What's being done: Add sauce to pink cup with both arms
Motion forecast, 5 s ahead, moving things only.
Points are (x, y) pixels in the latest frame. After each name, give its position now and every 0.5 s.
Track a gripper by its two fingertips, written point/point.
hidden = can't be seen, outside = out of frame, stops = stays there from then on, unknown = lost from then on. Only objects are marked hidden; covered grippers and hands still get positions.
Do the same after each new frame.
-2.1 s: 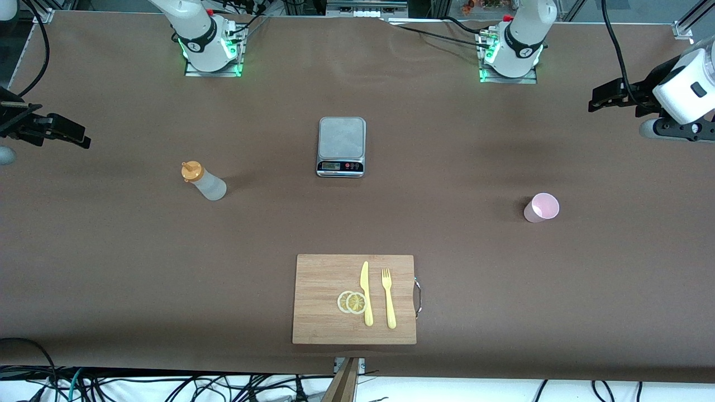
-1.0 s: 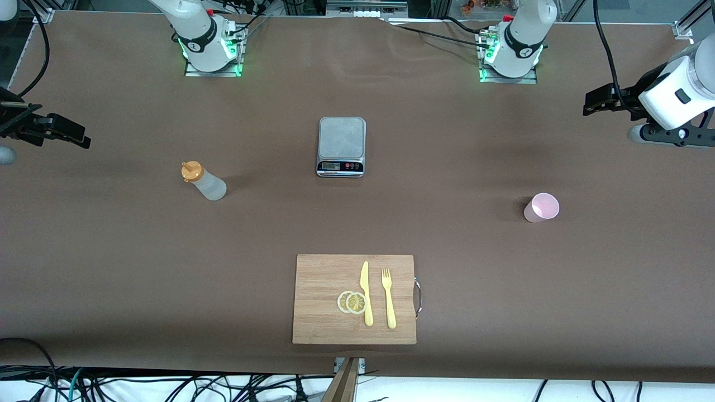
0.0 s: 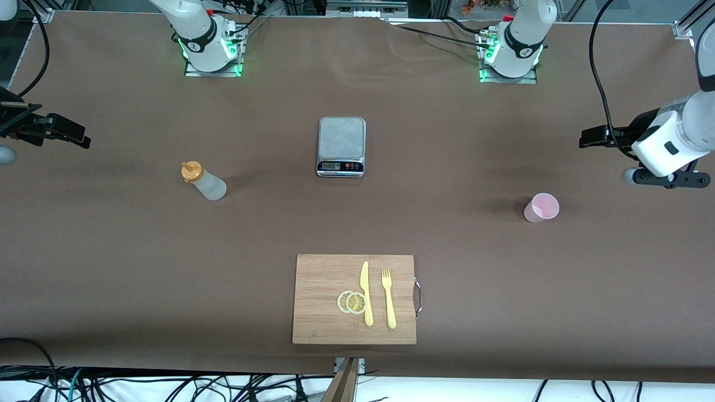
pink cup: (542, 208) (542, 208) (542, 208) (542, 208) (542, 208) (542, 208) (542, 210) (483, 195) hidden hidden hidden
robot's left gripper: (582, 144)/(622, 146) (587, 176)/(624, 175) (569, 197)/(603, 200) (551, 200)/(582, 204) (543, 201)/(571, 204) (546, 204)/(561, 206) (553, 208)/(554, 208) (503, 199)/(504, 199) (406, 152)/(408, 153) (368, 135)/(369, 135) (356, 135)/(357, 135)

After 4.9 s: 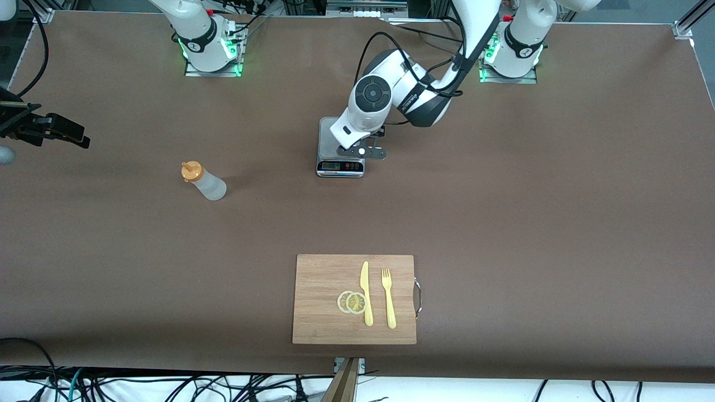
sauce bottle with orange cap: (204, 181) (204, 181) (204, 181) (204, 181) (204, 181) (204, 181) (205, 181) (207, 180) (208, 180) (211, 183) (229, 178)
robot's left gripper: (357, 135)/(359, 135) (350, 136)/(360, 137) (342, 135)/(373, 137) (413, 152)/(450, 150) (539, 160)/(577, 156) (598, 147)/(639, 149) (594, 135)/(640, 138) stops
robot's right gripper: (42, 142)/(85, 144) (47, 146)/(90, 146) (94, 176)/(122, 156) (132, 199)/(137, 168) (176, 203)/(173, 172) (196, 197)/(192, 169) (212, 194)/(209, 167) (224, 194)/(220, 167) (228, 184)/(224, 168) (232, 184)/(229, 174) (240, 180)/(238, 169)

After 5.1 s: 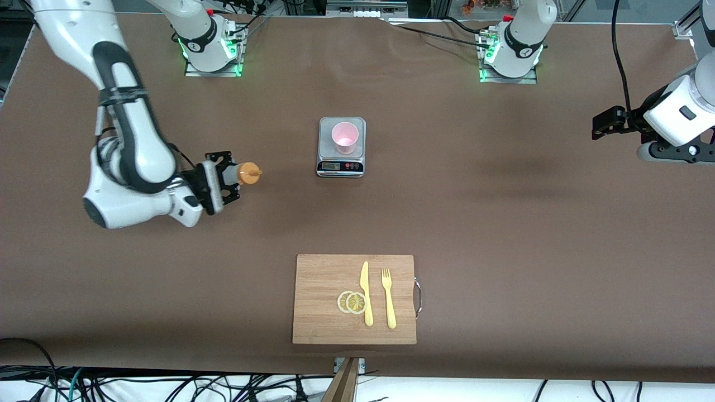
sauce bottle with orange cap: (235, 175) (276, 158) hidden (293, 134) (294, 135) (295, 136) hidden (245, 179) (222, 183) stops
robot's right gripper: (245, 176)/(243, 166) (273, 161)/(273, 151) (287, 151)/(287, 140) (285, 140)/(286, 130) (290, 135)/(290, 126) (288, 142)/(289, 133) (285, 163)/(285, 153) (249, 187)/(247, 177) (242, 187)/(239, 178) stops

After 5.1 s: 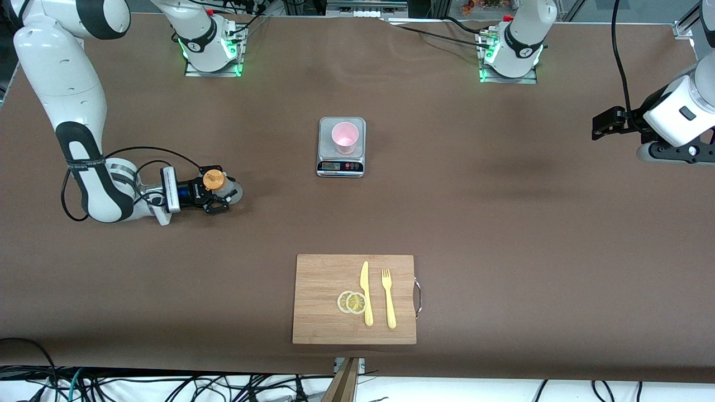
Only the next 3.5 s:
robot's right gripper: (241, 190)/(239, 178) (227, 199)/(221, 170) (195, 190)/(186, 161) (141, 190)/(143, 157) (102, 176)/(126, 149) (83, 158)/(122, 153) (55, 135)/(97, 140) (34, 129)/(77, 136)

